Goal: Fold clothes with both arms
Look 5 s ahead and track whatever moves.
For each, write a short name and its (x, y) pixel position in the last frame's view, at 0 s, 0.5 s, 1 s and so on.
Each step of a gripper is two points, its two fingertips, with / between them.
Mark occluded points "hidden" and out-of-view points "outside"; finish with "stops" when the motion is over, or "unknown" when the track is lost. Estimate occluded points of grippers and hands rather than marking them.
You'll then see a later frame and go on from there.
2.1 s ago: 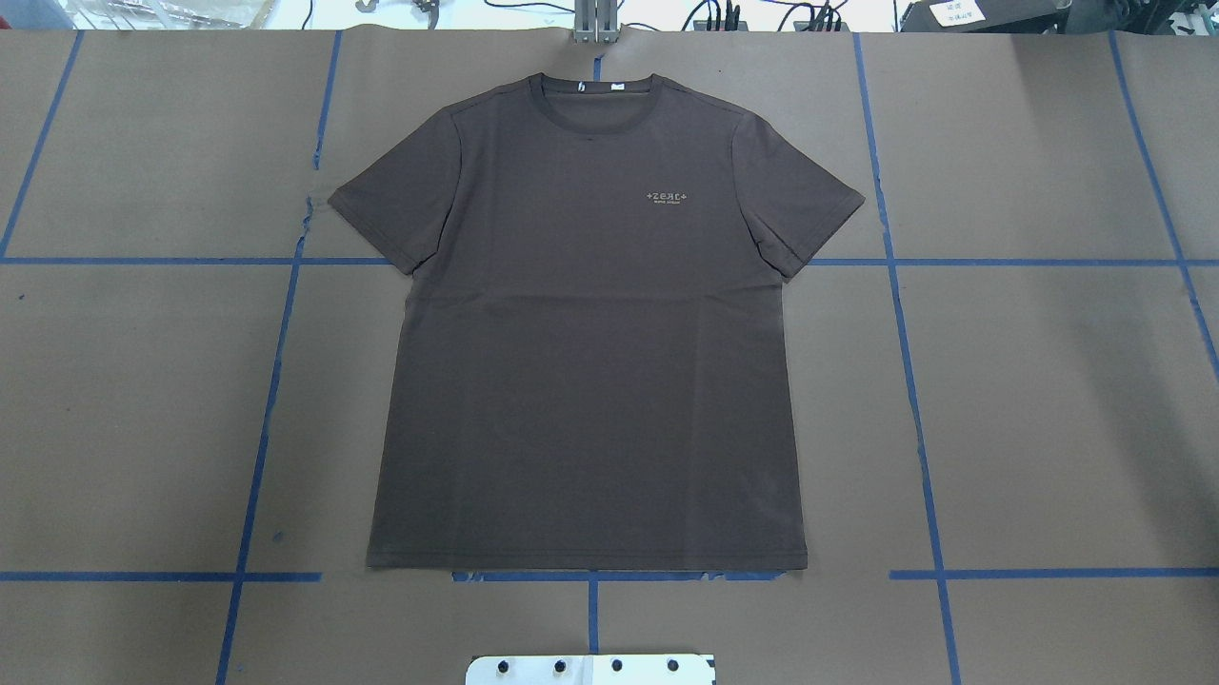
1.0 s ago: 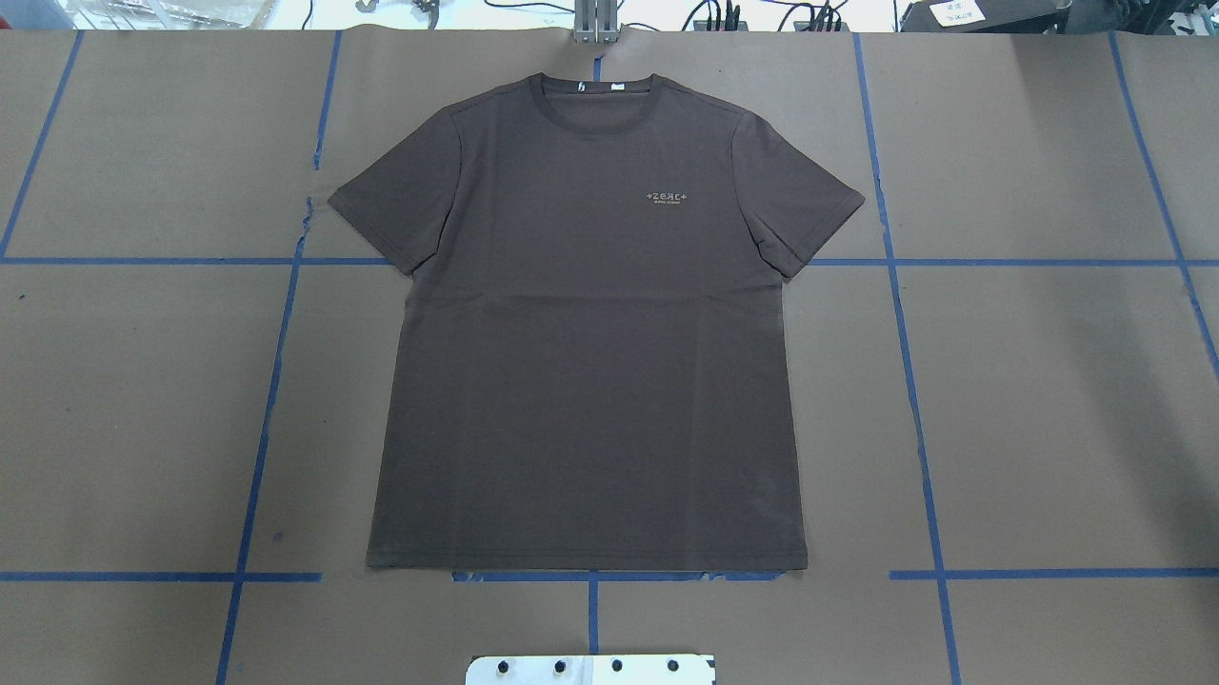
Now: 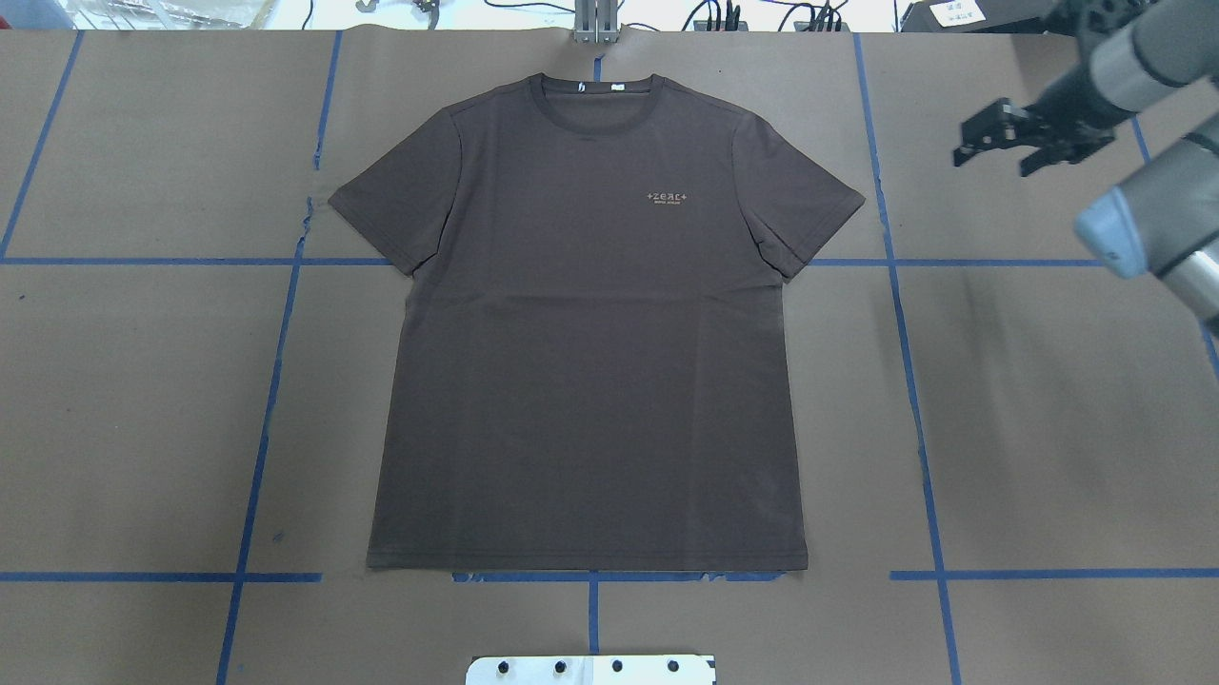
robot's right gripper: (952, 162)/(1014, 171) (840, 156)/(897, 171) (827, 182)/(877, 193) (833, 189)/(879, 199) (835, 190)/(874, 199) (835, 196)/(872, 204) (838, 196)/(859, 201) (828, 188)/(830, 188) (741, 174)/(742, 174) (708, 168)/(709, 169) (689, 149)/(711, 154)

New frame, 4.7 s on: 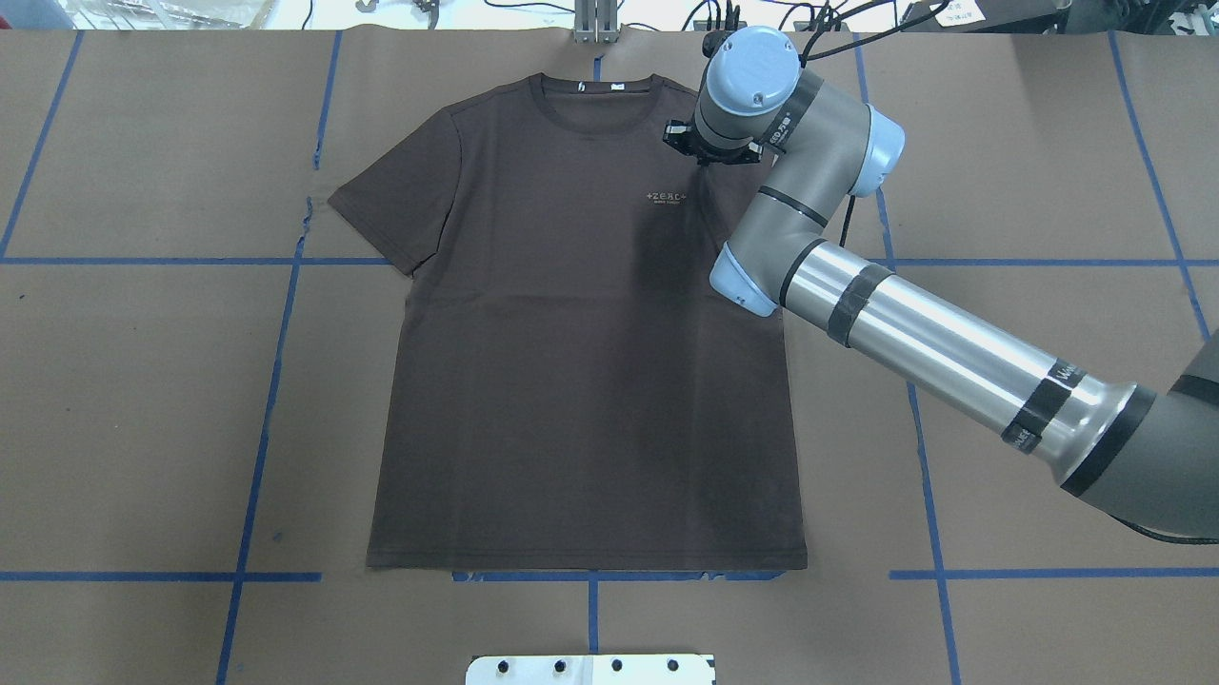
robot's left gripper: outside outside outside (14, 211)/(84, 209) (168, 200)/(234, 192) (265, 207)/(324, 194) (302, 204)/(353, 194) (314, 196)/(355, 189) (320, 201)/(358, 195) (325, 205)/(358, 200) (360, 190)/(362, 190)
robot's right gripper: (703, 161)/(705, 161) (687, 139)/(722, 147) (739, 123)/(800, 140) (852, 125)/(914, 150) (952, 114)/(1013, 141) (978, 124)/(1040, 148) (983, 119)/(1046, 141) (984, 124)/(1048, 141) (985, 128)/(1049, 143) stops

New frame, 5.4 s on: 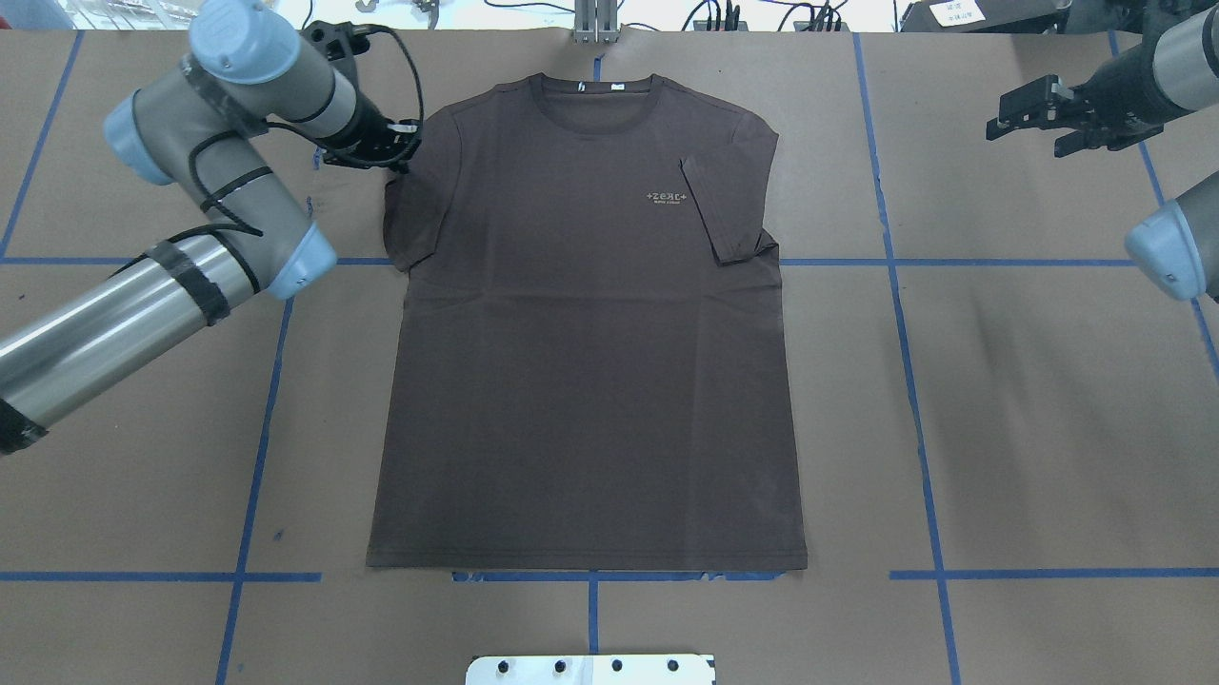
robot's left gripper: (401, 172)/(403, 171) (444, 164)/(446, 164) (467, 164)/(470, 164) (458, 174)/(498, 162) (431, 219)/(478, 195) (424, 299)/(470, 272) (409, 328)/(458, 299) (404, 335)/(454, 306) stops
robot's right gripper: (989, 134)/(1053, 149) (989, 133)/(1053, 149) (989, 132)/(1052, 148) (974, 133)/(1037, 151) (902, 180)/(965, 210) (831, 330)/(892, 368) (774, 479)/(836, 517) (769, 546)/(827, 582) (774, 551)/(825, 583) (779, 553)/(824, 580) (795, 560)/(815, 572)

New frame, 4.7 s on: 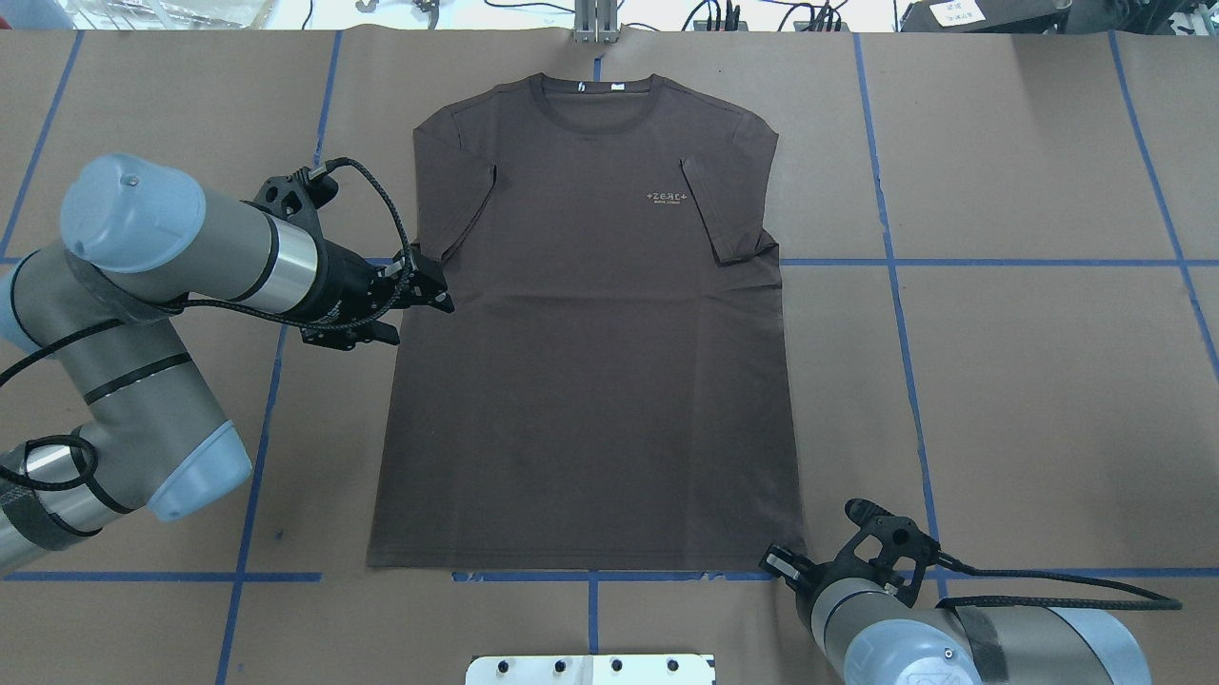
dark brown t-shirt: (590, 329) (590, 329) (590, 329) (590, 329) (590, 329) (590, 329) (590, 329) (590, 329) (583, 375) (579, 374) (578, 323)
robot's left gripper: (400, 335)/(450, 306) (393, 339)/(443, 309) (363, 386)/(420, 355) (356, 517)/(420, 485) (352, 562)/(411, 535) (354, 567)/(403, 545) (373, 560)/(384, 555) (385, 560)/(386, 560) (385, 623)/(386, 622) (389, 639)/(390, 638) (400, 430)/(401, 429)
robot's right gripper: (782, 554)/(825, 580) (802, 565)/(805, 566) (796, 555)/(797, 556) (793, 547)/(794, 548) (794, 548)/(795, 548) (797, 548)/(797, 549) (797, 548)/(798, 549) (797, 547)/(798, 547) (804, 576)/(805, 577) (817, 551)/(817, 551) (767, 375)/(768, 376)

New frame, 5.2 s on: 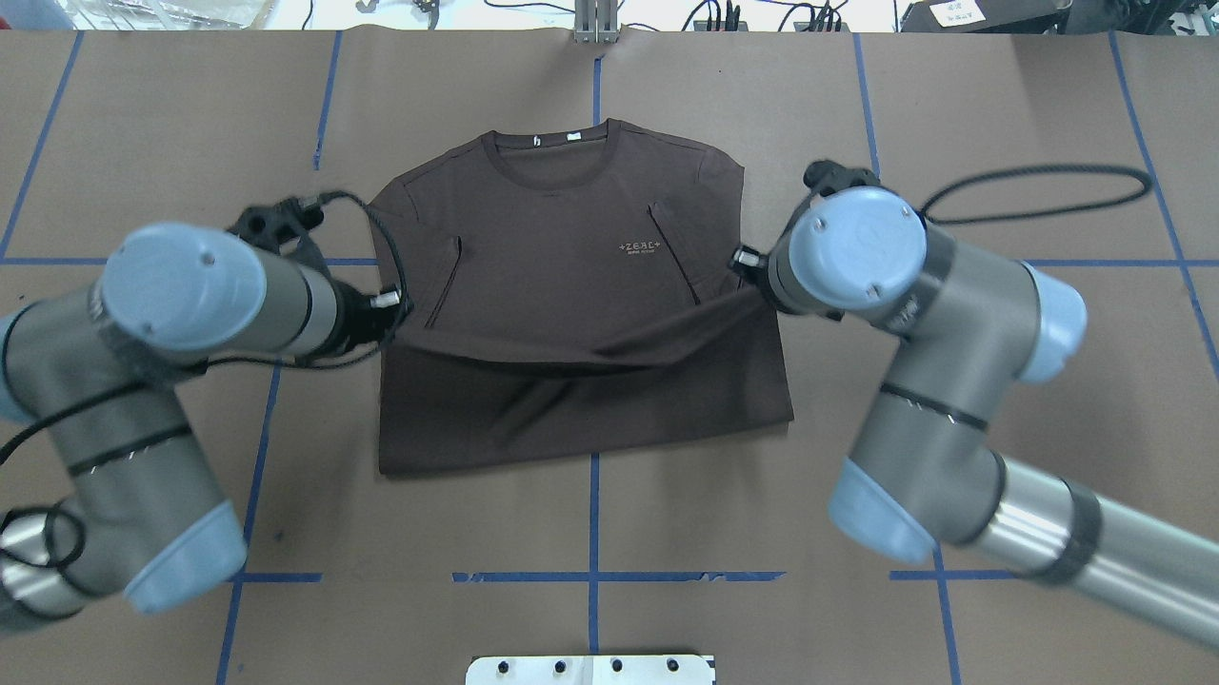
dark brown t-shirt: (577, 299) (573, 279) (569, 264) (568, 261) (568, 259) (568, 259) (568, 259) (568, 259) (568, 259) (566, 262) (600, 304)
robot's left gripper: (388, 341)/(389, 341) (368, 234)/(369, 234) (371, 199)/(372, 198) (375, 192)/(375, 191) (365, 175)/(381, 165) (340, 137)/(355, 126) stops
robot's right gripper: (772, 297)/(773, 298) (753, 200)/(753, 200) (741, 164)/(742, 164) (735, 152)/(735, 153) (725, 111)/(758, 124) (728, 126)/(775, 145) (734, 240)/(784, 263) (745, 311)/(790, 334) (755, 325)/(782, 340) (761, 332)/(762, 332) (792, 376)/(793, 376)

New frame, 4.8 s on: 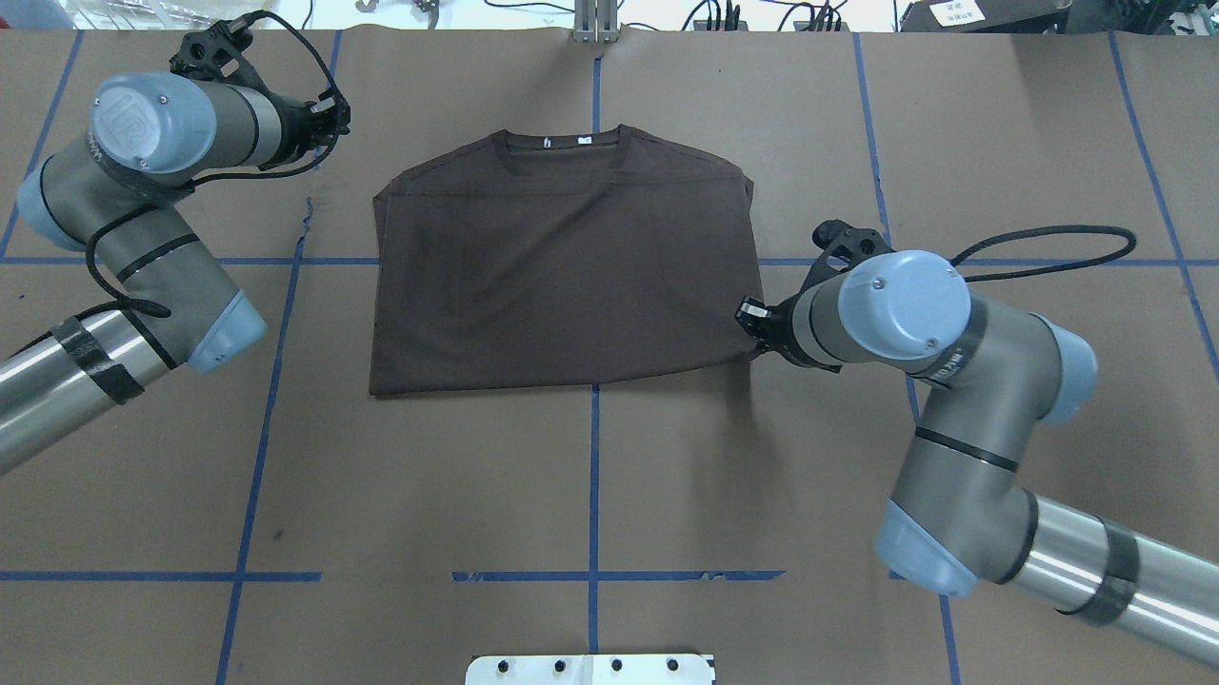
dark brown t-shirt: (564, 266) (661, 367) (726, 499) (726, 502) (726, 503) (727, 504) (728, 504) (728, 504) (717, 500) (672, 467) (615, 405)
robot's left gripper: (331, 138)/(345, 128) (355, 142)/(369, 131) (387, 179)/(403, 164) (439, 295)/(466, 268) (458, 445)/(487, 418) (463, 526)/(498, 496) (472, 530)/(507, 502) (477, 521)/(506, 498) (480, 505)/(483, 503) (443, 404)/(446, 402) (450, 235)/(453, 233)
robot's right gripper: (766, 342)/(767, 343) (840, 481)/(840, 482) outside outside (837, 538)/(921, 579) (829, 413)/(901, 461) (831, 407)/(902, 454) (831, 405)/(902, 452) (828, 403)/(899, 449) (827, 391)/(897, 437) (813, 377)/(882, 424)

